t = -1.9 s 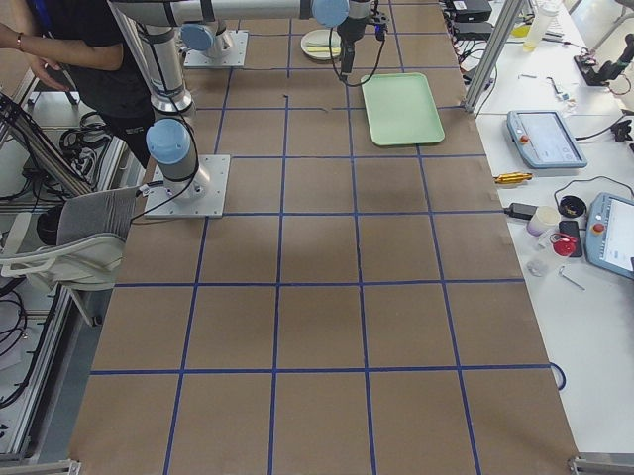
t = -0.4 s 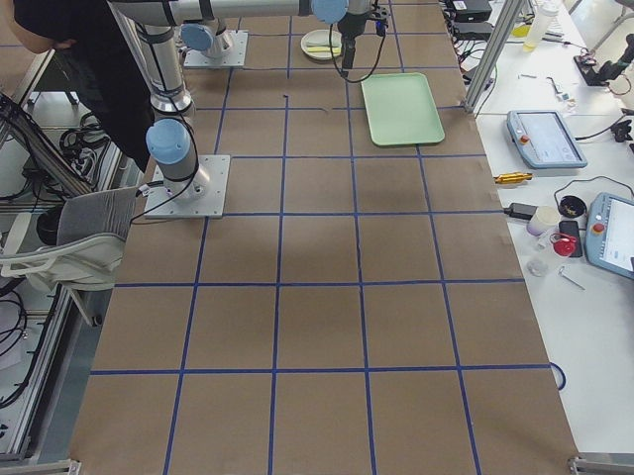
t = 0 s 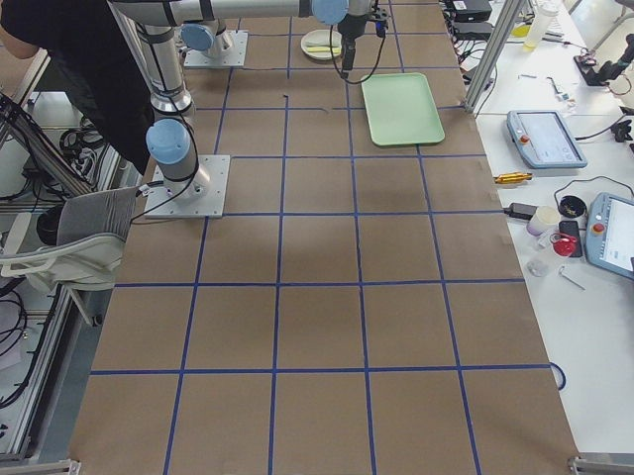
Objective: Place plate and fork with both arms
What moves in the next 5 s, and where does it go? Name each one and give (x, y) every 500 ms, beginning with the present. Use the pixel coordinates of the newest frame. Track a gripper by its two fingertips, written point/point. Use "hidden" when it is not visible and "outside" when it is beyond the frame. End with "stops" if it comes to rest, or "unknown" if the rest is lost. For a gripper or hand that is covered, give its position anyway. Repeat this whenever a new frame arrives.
white round plate: (322, 45) (322, 45) (322, 45) (322, 45) (322, 45) (322, 44) (325, 42) (330, 42) (354, 57) (378, 72) (400, 86)
yellow fork: (323, 49) (323, 49) (323, 49) (323, 49) (323, 49) (323, 49) (326, 47) (331, 47) (355, 63) (379, 78) (400, 93)
pale green spoon: (321, 44) (321, 44) (321, 44) (321, 44) (321, 44) (321, 43) (324, 41) (329, 40) (353, 55) (377, 70) (398, 85)
robot's left gripper: outside/(327, 5) outside/(326, 5) outside outside/(331, 9) (321, 19)/(324, 26) (317, 29)/(319, 34) (318, 33)/(318, 34) (325, 23)/(326, 23) (342, 25)/(342, 25) (371, 47)/(371, 47) (390, 75)/(390, 76)

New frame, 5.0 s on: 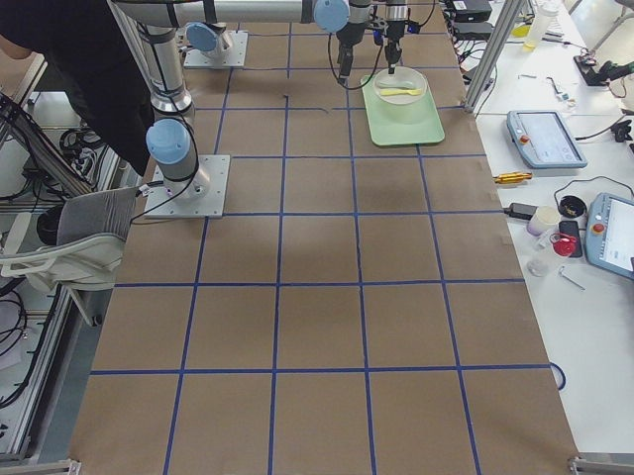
white round plate: (400, 85) (400, 92) (400, 99) (400, 106) stops
yellow fork: (400, 92) (400, 98) (400, 104) (400, 111) stops
pale green spoon: (398, 84) (398, 91) (398, 99) (398, 106) stops
robot's left gripper: (389, 73)/(389, 73) (390, 88)/(391, 88) (394, 81)/(397, 83) (381, 38)/(383, 47) outside outside stops
robot's right gripper: (340, 64)/(341, 82) (341, 64)/(341, 82) (358, 64)/(359, 82) (390, 72)/(391, 90) (404, 85)/(403, 99) (407, 93)/(404, 106) (403, 101)/(401, 109) (398, 103)/(396, 112) (395, 106)/(393, 115) (393, 110)/(392, 115) (396, 102)/(396, 104)

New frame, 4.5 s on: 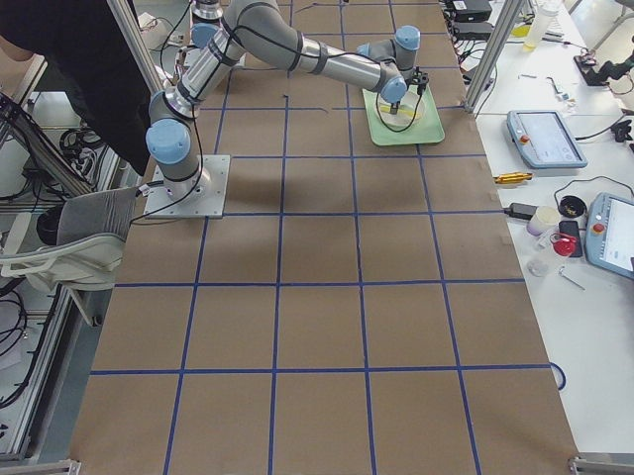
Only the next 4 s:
yellow fork: (400, 111) (401, 114) (403, 117) (402, 122) (399, 128) stops
robot's right gripper: (393, 111)/(393, 114) (397, 101)/(396, 103) (399, 111)/(399, 113) (392, 127)/(393, 129) (393, 130)/(394, 134) (395, 119)/(399, 135) (369, 88)/(373, 108) (344, 68)/(347, 88) (341, 64)/(343, 83)

